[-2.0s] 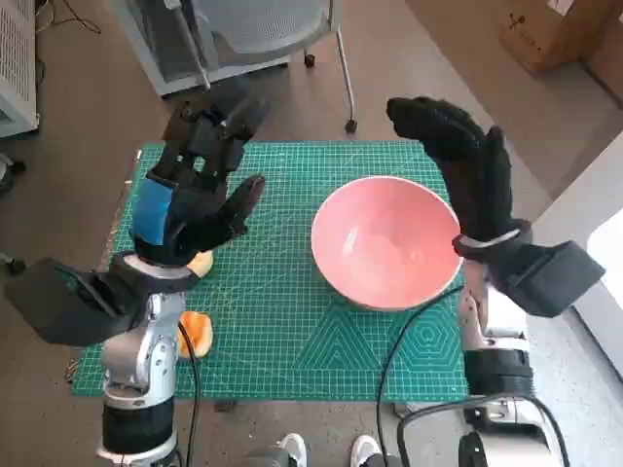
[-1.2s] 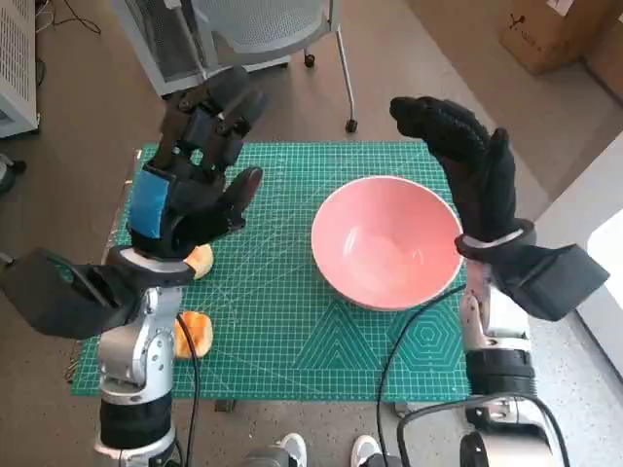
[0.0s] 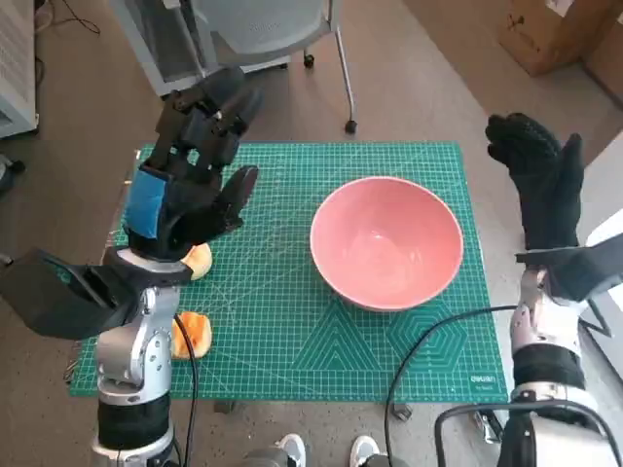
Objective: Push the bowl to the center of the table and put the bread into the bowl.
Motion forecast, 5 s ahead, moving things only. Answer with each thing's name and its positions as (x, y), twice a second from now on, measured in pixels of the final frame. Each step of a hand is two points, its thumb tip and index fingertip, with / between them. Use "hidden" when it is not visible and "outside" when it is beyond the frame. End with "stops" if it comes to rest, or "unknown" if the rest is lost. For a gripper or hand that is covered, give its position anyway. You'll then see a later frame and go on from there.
pink bowl: (386, 243) (386, 243) (384, 243) (367, 245) (334, 249) (313, 252) stops
left robot hand: (253, 169)/(257, 94) (248, 172)/(253, 96) (240, 176)/(242, 101) (227, 185)/(224, 109) (212, 199)/(204, 122) (197, 208)/(184, 130) (183, 207)/(165, 128) (169, 255)/(162, 152) (155, 302)/(159, 175) (149, 361)/(178, 245) (153, 376)/(187, 278)
right robot hand: (575, 137)/(492, 121) (556, 162)/(492, 156) (515, 179)/(461, 179) (466, 178)/(416, 181) (433, 165)/(383, 173) (419, 146)/(366, 155) (432, 119)/(373, 124) (454, 109)/(375, 101) (476, 98)/(376, 78) (465, 97)/(363, 79) (463, 95)/(360, 78)

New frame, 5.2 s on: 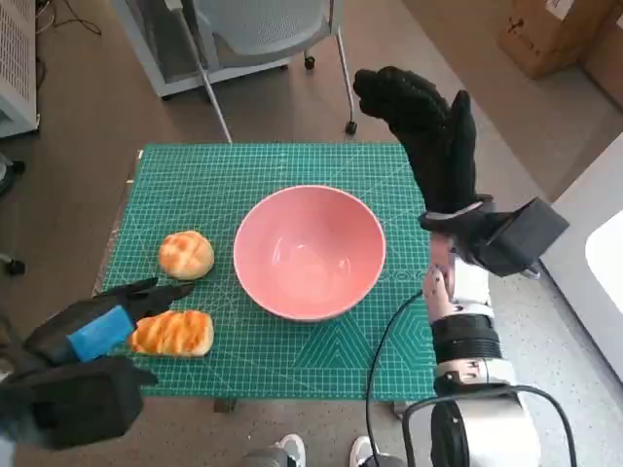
long striped bread: (171, 333) (171, 333) (171, 333) (165, 333) (159, 311) (189, 279) (243, 250) (297, 221) (316, 241) (319, 252) (311, 265)
left robot hand: (155, 379)/(190, 288) (157, 369)/(196, 294) (159, 359)/(199, 303) (154, 355)/(194, 308) (152, 335)/(188, 284) (183, 304)/(219, 251) (234, 275)/(275, 222) (285, 245)/(331, 194) (281, 254)/(331, 180) (267, 256)/(318, 171) (221, 252)/(272, 163)
right robot hand: (463, 94)/(360, 77) (468, 95)/(364, 77) (472, 98)/(367, 81) (473, 104)/(368, 85) (475, 109)/(370, 89) (483, 115)/(377, 93) (493, 121)/(386, 96) (503, 127)/(396, 100) (508, 131)/(402, 102) (505, 131)/(401, 103) (499, 130)/(395, 104)

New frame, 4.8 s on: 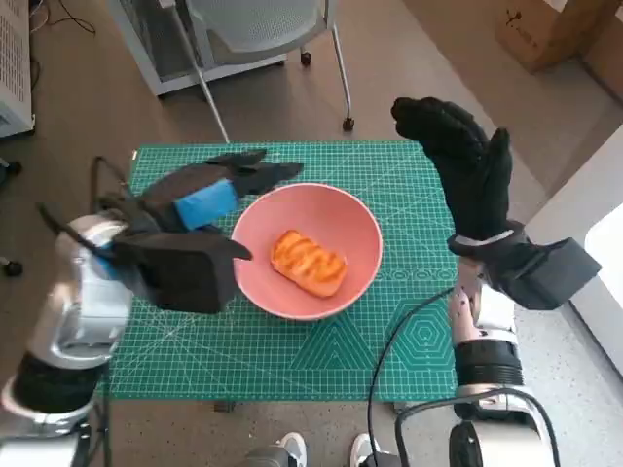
round bread bun: hidden (187, 255) (187, 255) (187, 255) (187, 255) (187, 255) (185, 255) (182, 255) (179, 255) (174, 253) (188, 198)
left robot hand: (249, 256)/(301, 168) (178, 245)/(230, 155) (154, 249)/(200, 168) (150, 259)/(191, 185) (169, 265)/(208, 197) (179, 267)/(217, 204) (181, 265)/(215, 211) (178, 263)/(210, 218) (176, 262)/(206, 224) (170, 259)/(200, 220) (178, 212)/(215, 182)

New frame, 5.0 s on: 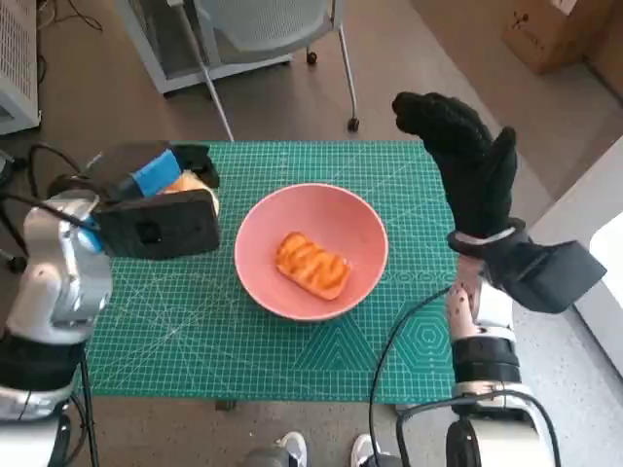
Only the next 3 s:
round bread bun: (188, 198) (235, 194) (294, 227) (318, 237) (327, 235) stops
left robot hand: (178, 212)/(215, 182) (225, 213)/(265, 172) (280, 243)/(326, 206) (298, 252)/(349, 193) (293, 231)/(324, 135) (257, 182)/(261, 76) (222, 141)/(207, 41)
right robot hand: (508, 130)/(399, 99) (506, 139)/(399, 109) (505, 143)/(400, 113) (514, 142)/(408, 111) (517, 138)/(411, 107) (520, 126)/(411, 96) (521, 116)/(410, 88)

